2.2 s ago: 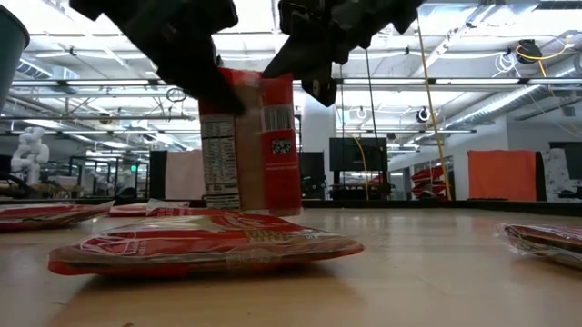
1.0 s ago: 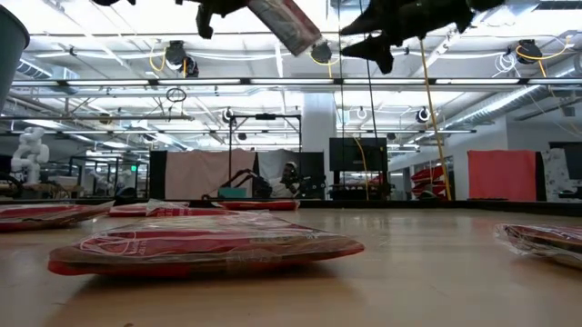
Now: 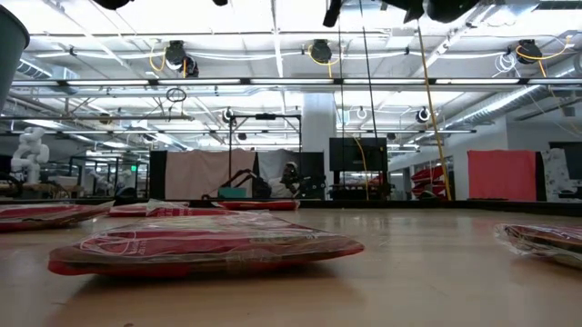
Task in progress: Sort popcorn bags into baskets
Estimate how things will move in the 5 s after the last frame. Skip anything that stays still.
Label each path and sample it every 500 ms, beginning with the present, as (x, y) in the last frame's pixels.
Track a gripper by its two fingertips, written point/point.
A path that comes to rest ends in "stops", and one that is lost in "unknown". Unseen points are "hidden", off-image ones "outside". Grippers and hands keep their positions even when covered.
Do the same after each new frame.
red popcorn bag: hidden hidden hidden hidden hidden (173, 1) (185, 2) (200, 3) (202, 3) hidden hidden

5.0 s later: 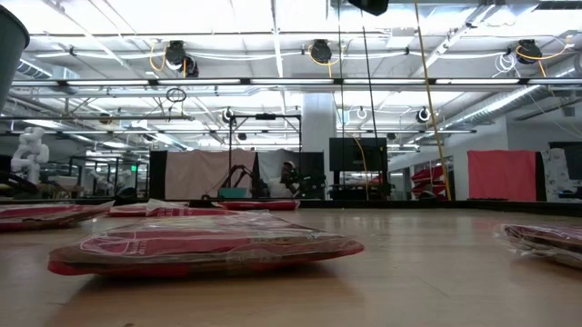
left gripper: outside outside outside outside outside outside outside (229, 15)/(223, 27) (219, 48)/(212, 58) (217, 54)/(210, 64) (213, 72)/(205, 79)
right gripper: outside outside outside outside outside outside outside (296, 13)/(299, 15) (298, 58)/(305, 67) (286, 146)/(290, 149) (291, 192)/(296, 193)

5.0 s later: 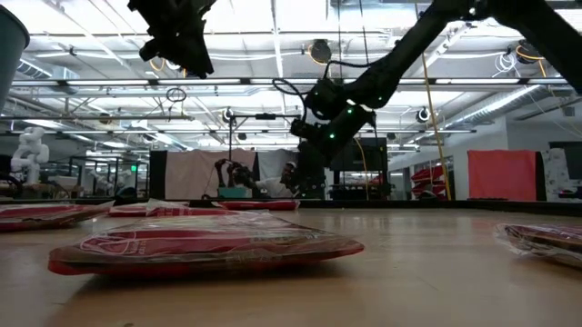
red popcorn bag: (257, 205) (260, 202) (312, 207) (312, 207) (312, 193) (312, 180) (317, 163) (332, 158) (350, 163) (352, 163) (346, 154)
left gripper: (213, 72)/(205, 79) (213, 74)/(205, 81) (208, 87)/(200, 94) (208, 84)/(200, 92) (219, 77)/(211, 86) (230, 70)/(222, 79) (248, 61)/(242, 72) (302, 90)/(297, 99) (328, 131)/(324, 137) (336, 146)/(333, 149) (335, 144)/(332, 145)
right gripper: (291, 192)/(296, 193) (294, 204)/(299, 205) (318, 199)/(325, 200) (327, 174)/(332, 178) (323, 158)/(327, 161) (319, 141)/(323, 144) (319, 115)/(323, 118) (325, 100)/(328, 104) (330, 108)/(334, 112) (332, 109)/(335, 112) (338, 91)/(341, 98)

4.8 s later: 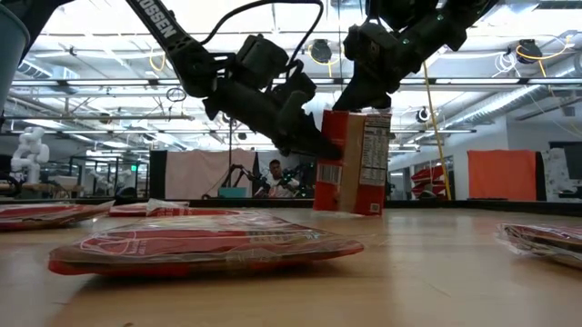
red popcorn bag: (353, 163) (326, 131) (280, 96) (244, 80) (236, 67) (233, 36) (212, 11) (169, 3) hidden hidden hidden
left gripper: (341, 154)/(338, 156) (315, 117)/(311, 118) (268, 82)/(264, 81) (231, 65)/(228, 62) (228, 46)/(224, 43) outside outside outside outside outside outside
right gripper: (333, 109)/(336, 113) (333, 53)/(337, 65) (303, 10)/(309, 30) (260, 21)/(266, 35) (242, 33)/(248, 37) outside outside outside outside outside outside

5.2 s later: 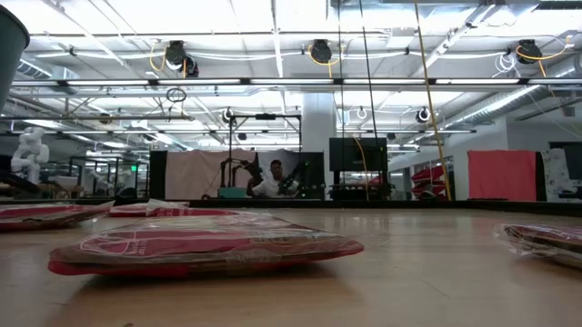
left gripper: outside outside outside outside outside outside outside outside (62, 170)/(103, 173) (46, 208)/(91, 207) (58, 208)/(90, 208)

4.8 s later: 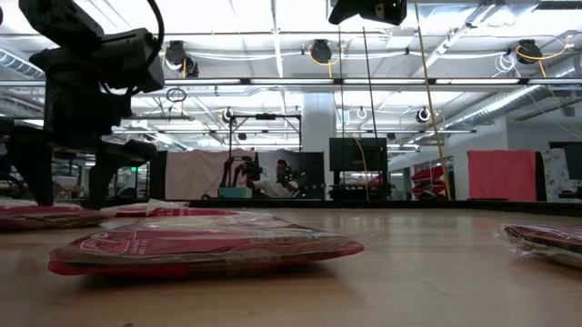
red popcorn bag: (38, 218) (56, 213) (99, 214) (121, 214) (115, 214) (112, 216) (129, 216) (161, 214) (194, 176) (204, 122) (210, 67)
red popcorn bag: (198, 215) (198, 215) (198, 215) (198, 215) (210, 215) (240, 215) (267, 215) (286, 216) (296, 215) stops
left gripper: (46, 211)/(94, 211) (75, 204)/(85, 204) (100, 192)/(106, 192) (97, 194)/(107, 194) (84, 208)/(99, 206) (70, 211)/(87, 209) (84, 211)/(100, 209) (126, 209)/(135, 207) (166, 141)/(163, 144) outside outside
right gripper: (327, 0)/(329, 22) (327, 0)/(329, 22) (322, 3)/(328, 25) (319, 3)/(327, 28) (320, 1)/(327, 27) (320, 1)/(326, 27) (314, 10)/(320, 32) (307, 15)/(314, 35) (284, 10)/(295, 30) (263, 6)/(274, 21) (243, 3)/(252, 10)

